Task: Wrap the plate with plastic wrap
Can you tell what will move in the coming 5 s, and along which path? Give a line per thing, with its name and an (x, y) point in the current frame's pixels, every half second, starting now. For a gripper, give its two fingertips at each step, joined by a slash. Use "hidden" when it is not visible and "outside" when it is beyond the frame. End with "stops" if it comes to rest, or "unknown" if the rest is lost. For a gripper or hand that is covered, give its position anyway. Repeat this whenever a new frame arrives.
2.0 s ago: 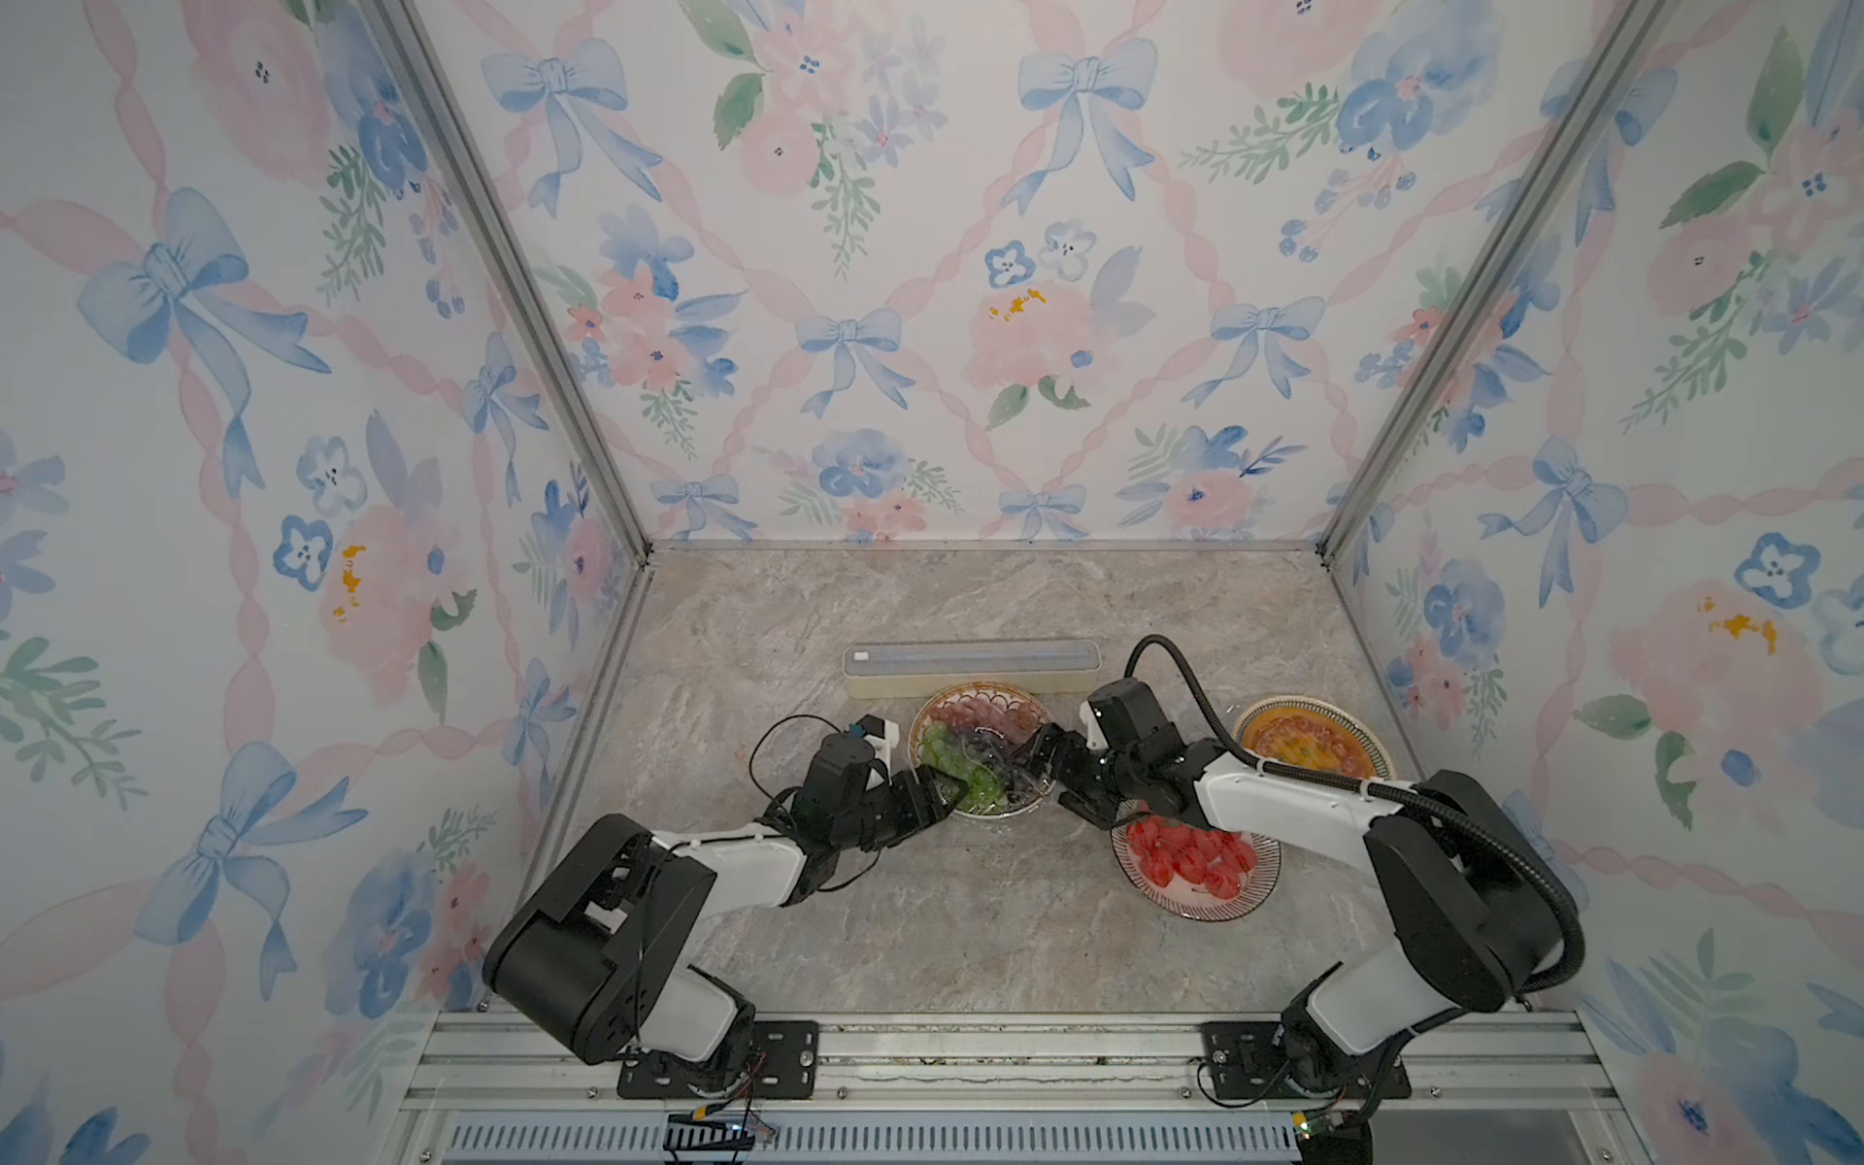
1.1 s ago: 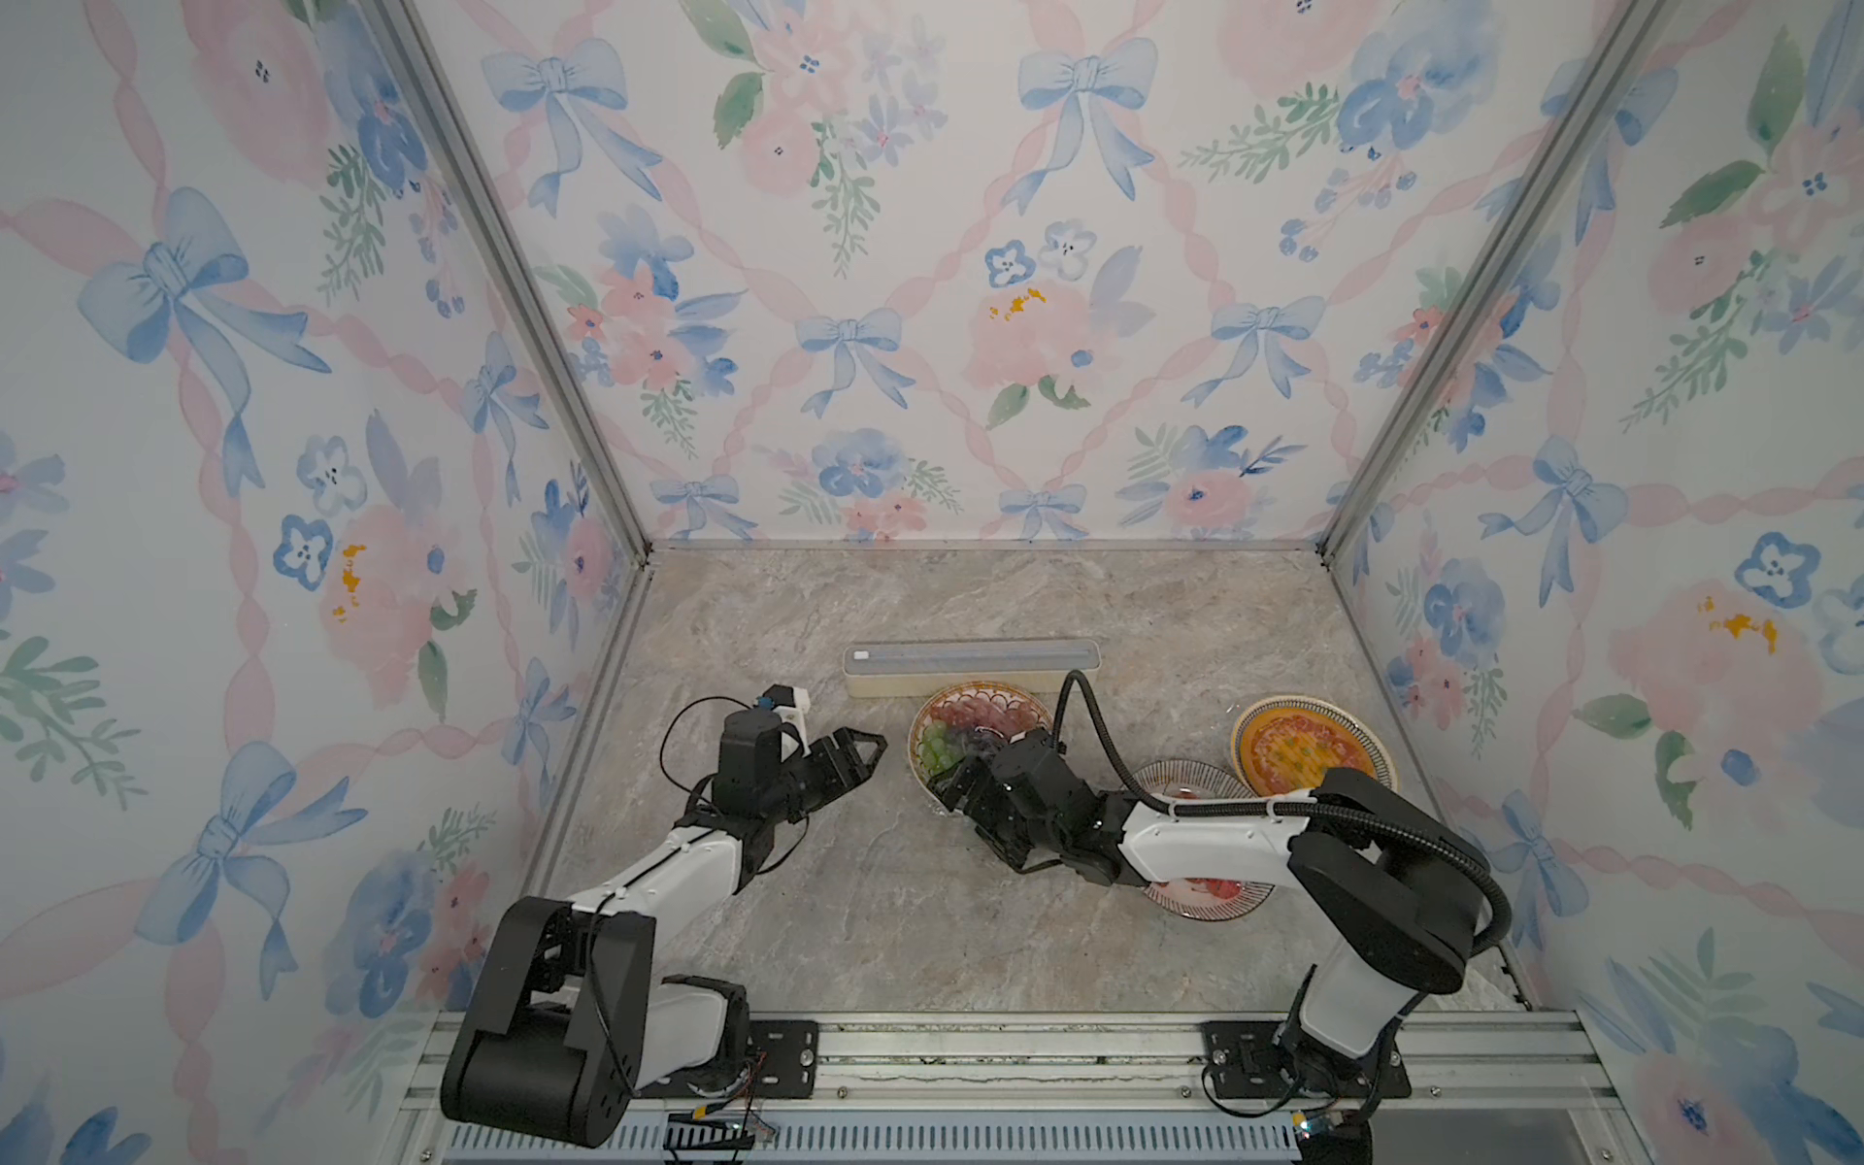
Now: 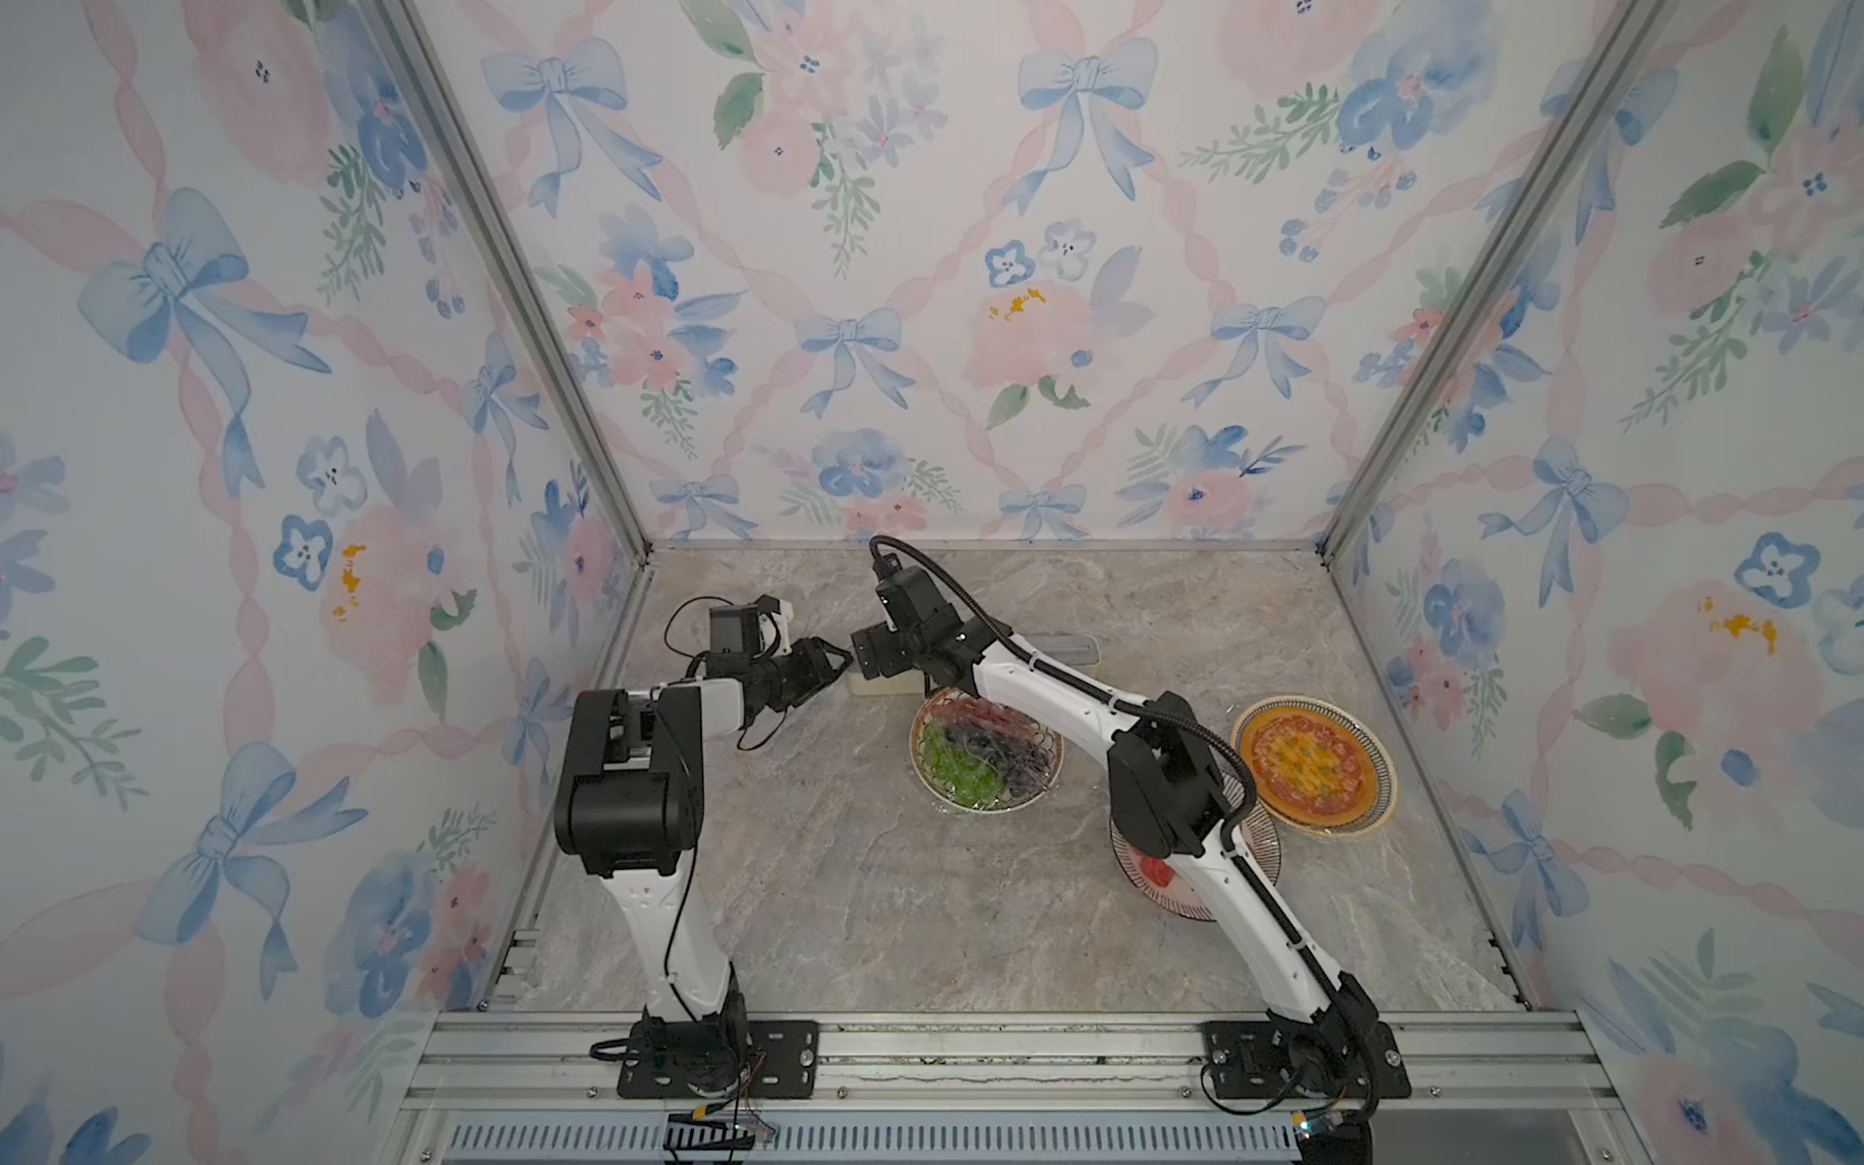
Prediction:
robot's right gripper: (899, 668)/(965, 649) (853, 643)/(913, 619) (852, 645)/(910, 622) (863, 640)/(922, 618) (863, 636)/(922, 615) (861, 640)/(919, 617) (853, 646)/(910, 623) (877, 646)/(934, 624) (929, 644)/(987, 623) (991, 642)/(1051, 624) (1065, 636)/(1128, 626)

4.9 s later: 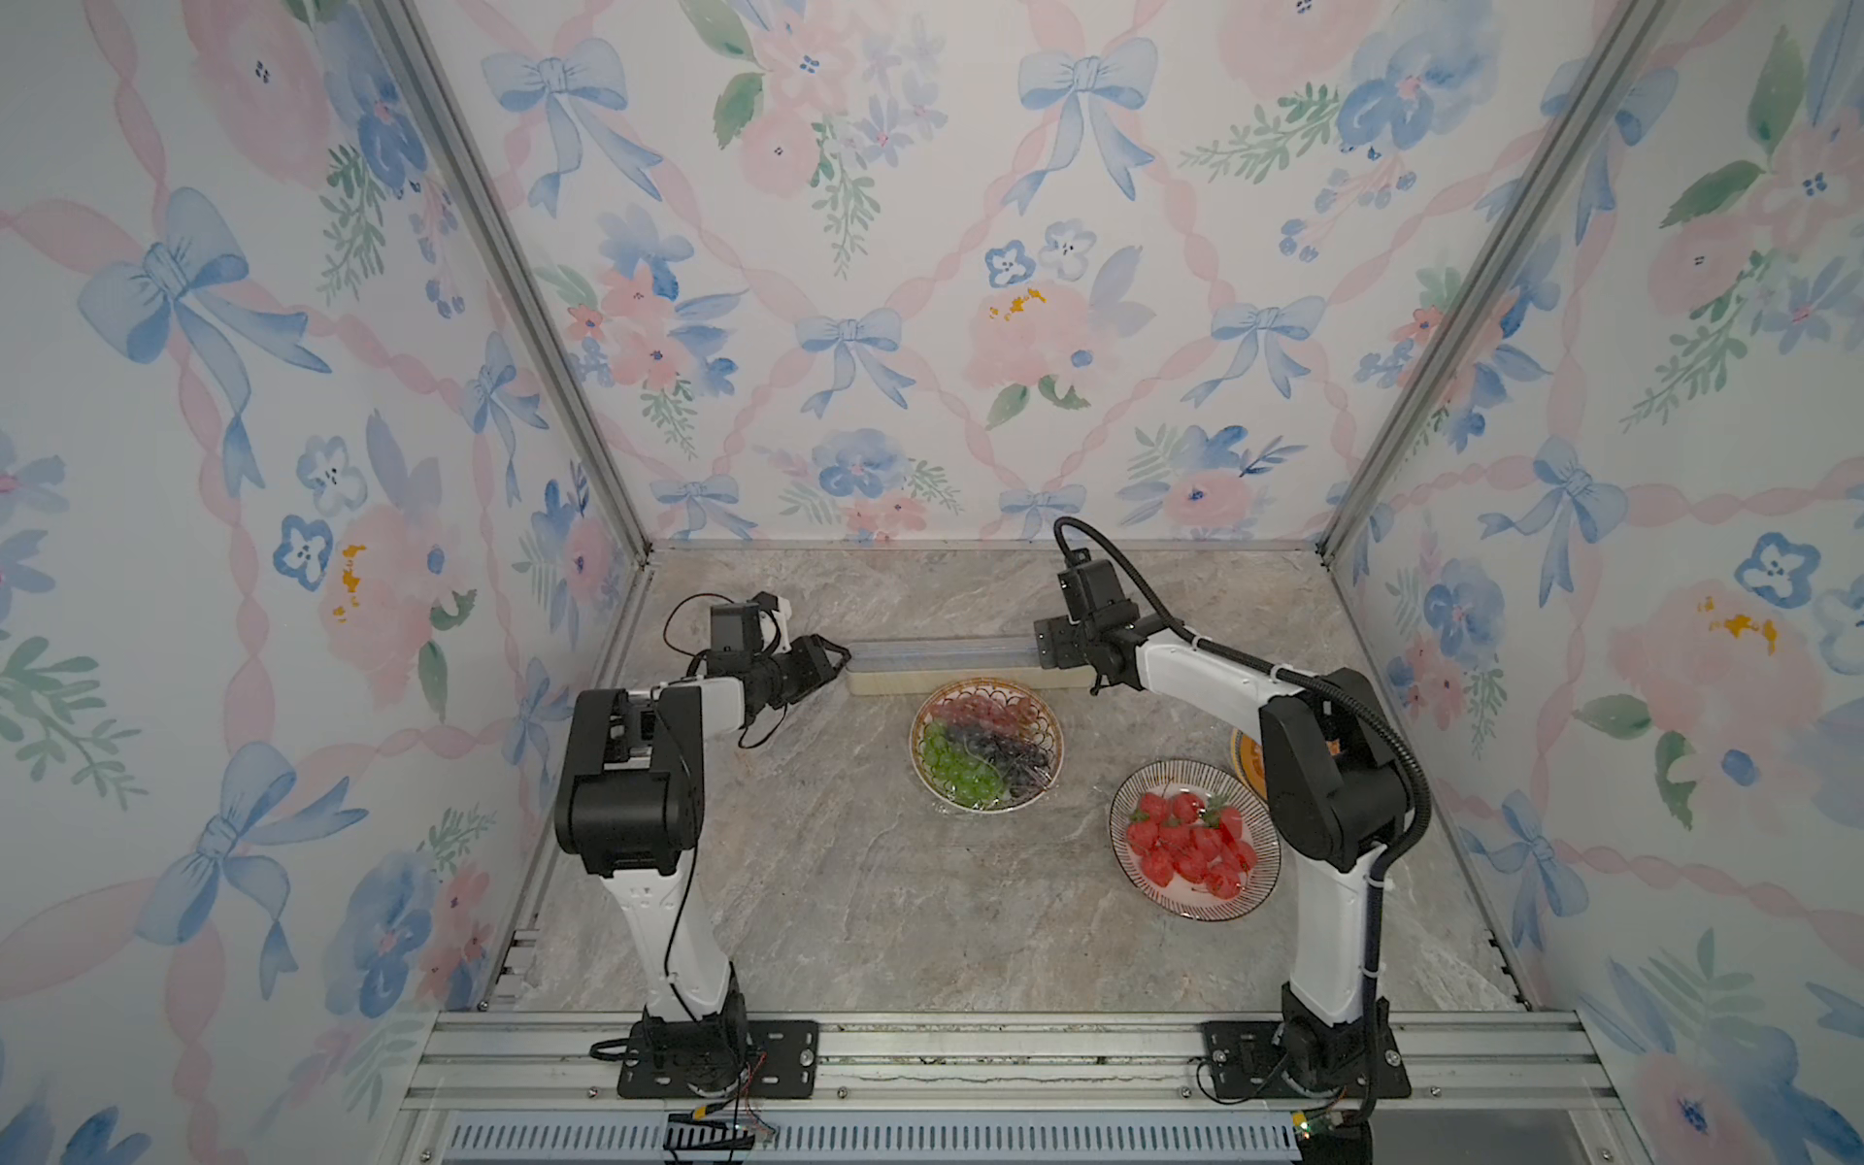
robot's left gripper: (825, 671)/(847, 656) (818, 669)/(850, 649) (837, 690)/(877, 664) (866, 661)/(900, 636) (858, 639)/(899, 633) (922, 687)/(961, 690) (924, 720)/(959, 717) (906, 738)/(938, 725) (857, 753)/(894, 735) (854, 786)/(891, 765) (858, 819)/(895, 795)
robot's right gripper: (1050, 636)/(1113, 624) (1080, 633)/(1144, 630) (1056, 654)/(1106, 675) (1041, 625)/(1081, 653) (1029, 620)/(1078, 624) (982, 685)/(1026, 679) (1002, 708)/(1046, 707) (998, 737)/(1039, 745) (1006, 726)/(1058, 726) (999, 742)/(1054, 742) (973, 760)/(1023, 765)

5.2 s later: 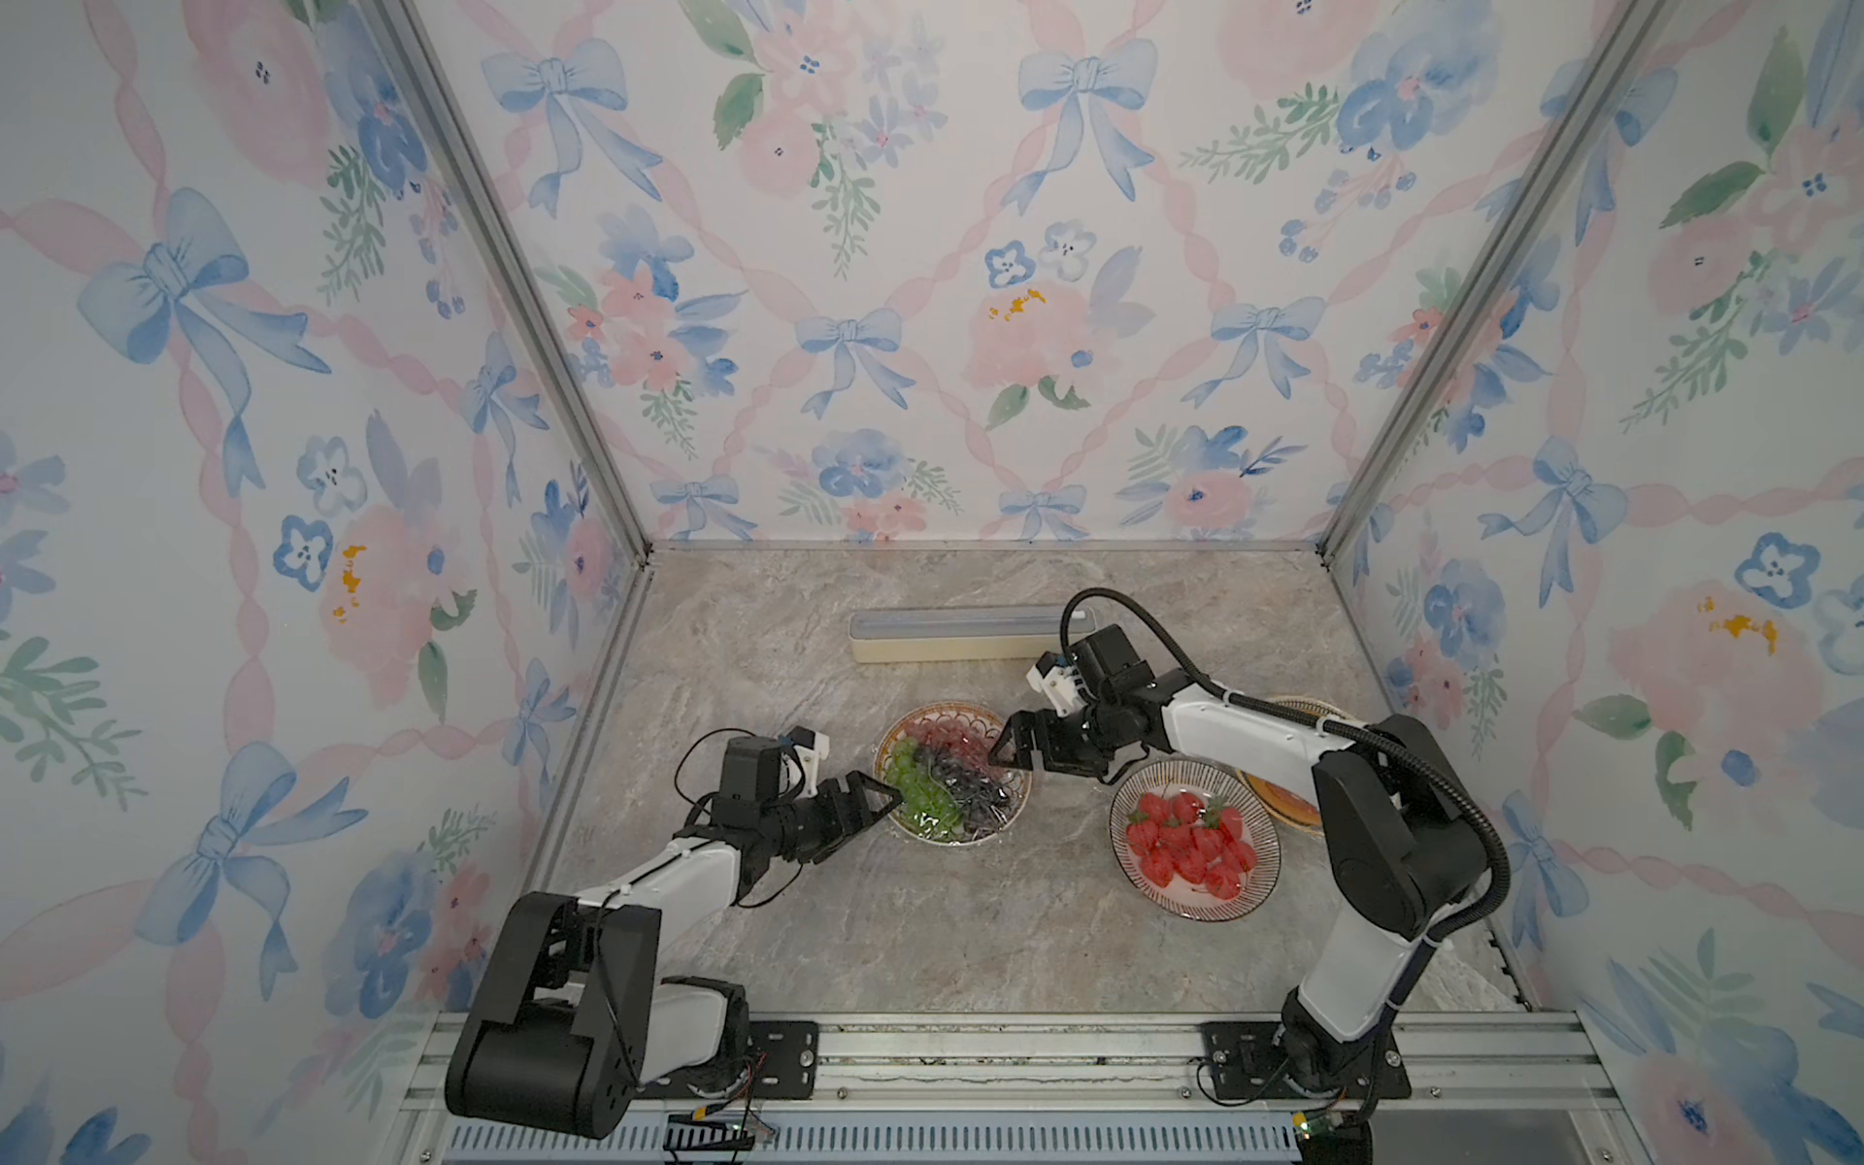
robot's left gripper: (864, 825)/(900, 798) (900, 833)/(936, 804) (905, 812)/(939, 780) (900, 811)/(936, 780) (900, 811)/(936, 780) (899, 811)/(936, 781) (899, 811)/(935, 782) (877, 802)/(914, 772) (874, 827)/(913, 798) (905, 842)/(942, 814) (864, 820)/(907, 791)
robot's right gripper: (992, 758)/(1044, 765) (963, 743)/(1012, 752) (991, 761)/(1044, 771) (912, 687)/(956, 683) (911, 692)/(955, 692) (928, 704)/(971, 702) (930, 719)/(970, 720) (956, 725)/(997, 734) (966, 730)/(1015, 736) (943, 746)/(991, 757) (942, 706)/(989, 701)

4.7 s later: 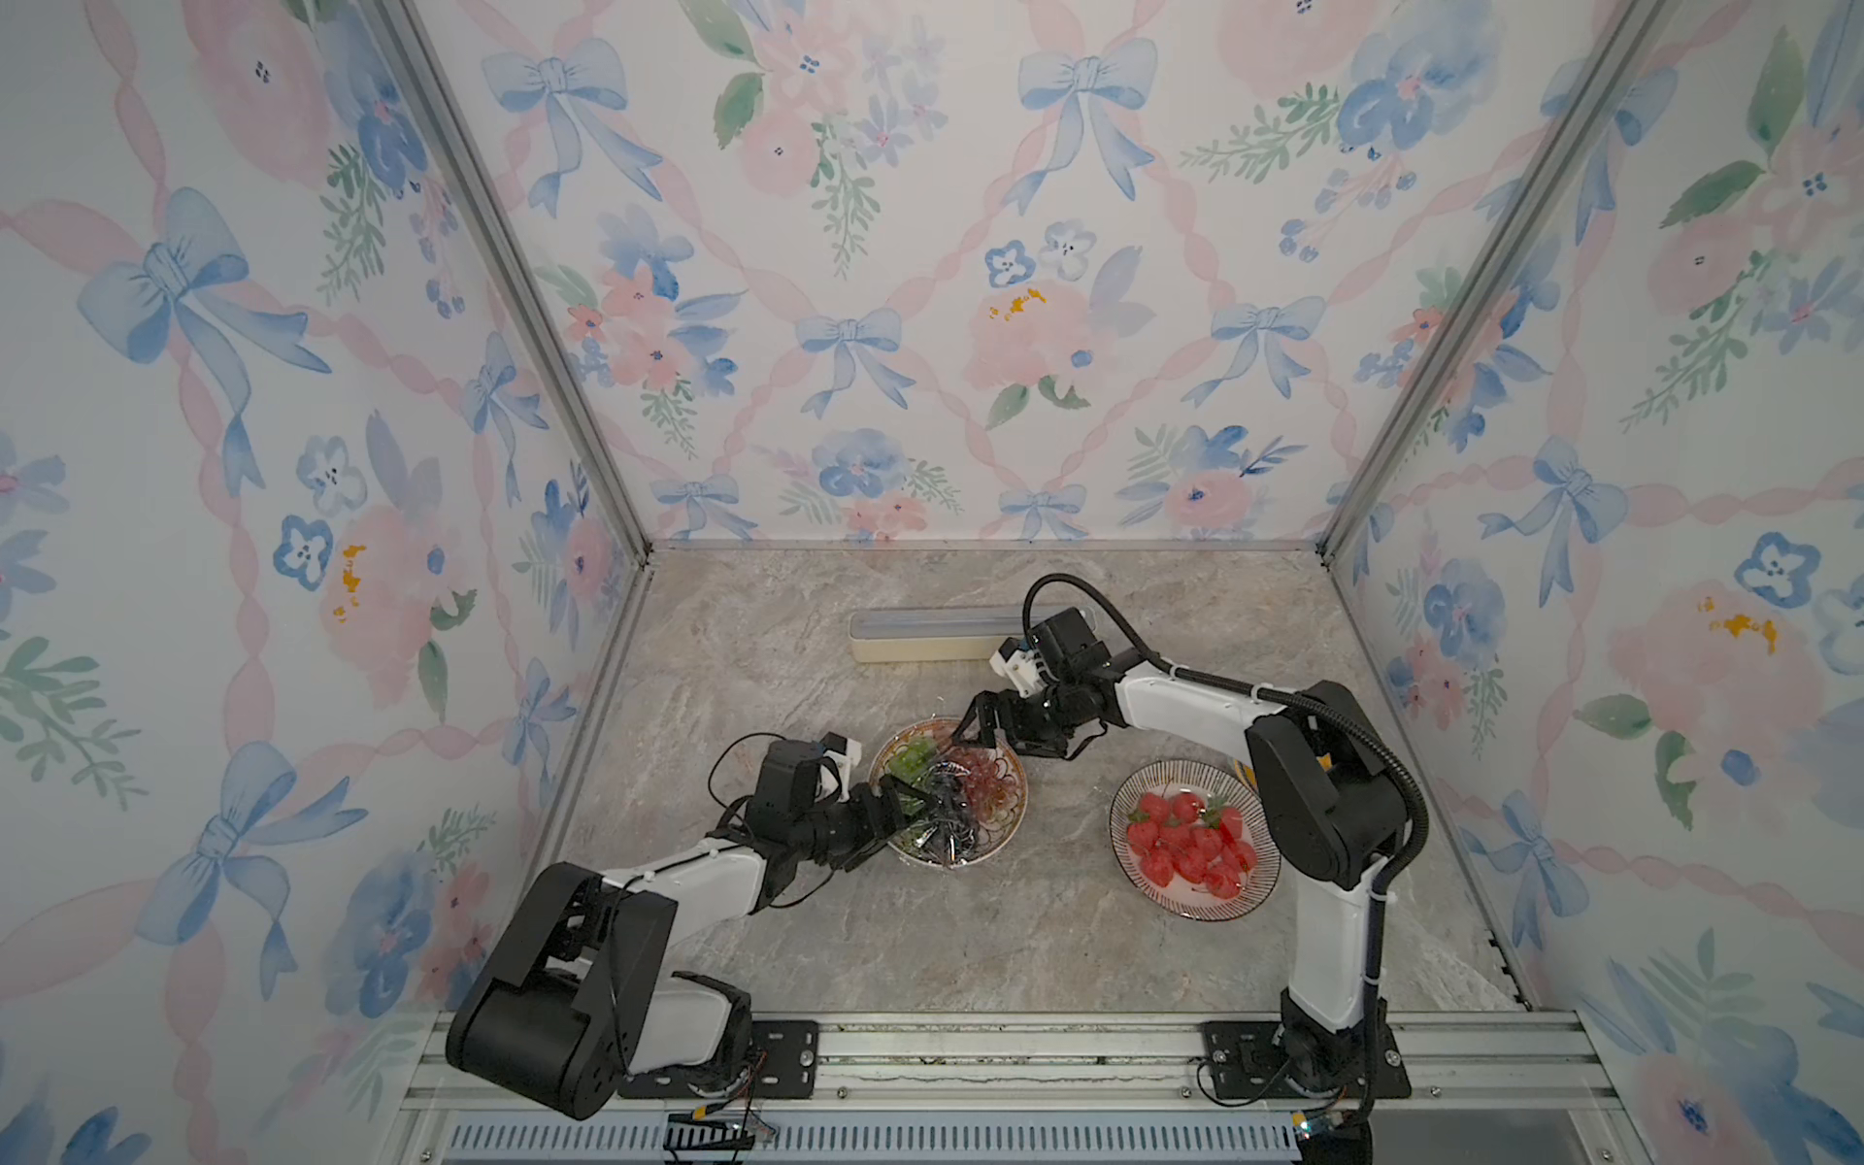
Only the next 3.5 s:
robot's left gripper: (895, 834)/(933, 803) (858, 806)/(902, 777) (886, 809)/(930, 784) (883, 804)/(926, 778) (814, 722)/(870, 703) (715, 704)/(791, 690) (715, 721)/(791, 709) (731, 711)/(804, 711)
robot's right gripper: (956, 739)/(1006, 748) (906, 695)/(948, 683) (884, 718)/(920, 705) (906, 735)/(937, 730) (1009, 641)/(1054, 636) (1249, 703)/(1320, 722) (1228, 728)/(1297, 741) (1207, 699)/(1276, 707)

